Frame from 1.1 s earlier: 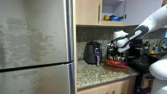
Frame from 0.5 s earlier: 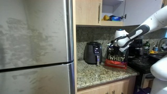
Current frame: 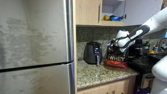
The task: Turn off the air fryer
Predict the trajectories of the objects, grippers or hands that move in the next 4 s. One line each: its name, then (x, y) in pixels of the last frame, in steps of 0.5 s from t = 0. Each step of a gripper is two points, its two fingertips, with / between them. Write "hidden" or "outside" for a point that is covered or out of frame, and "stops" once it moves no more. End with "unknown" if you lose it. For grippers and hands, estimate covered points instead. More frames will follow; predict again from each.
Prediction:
gripper: (113, 53)/(110, 56) (107, 54)/(106, 56) (103, 53)/(102, 55) (98, 54)/(95, 55) (98, 53)/(94, 54) (98, 53)/(94, 53) (96, 53)/(92, 53) stops

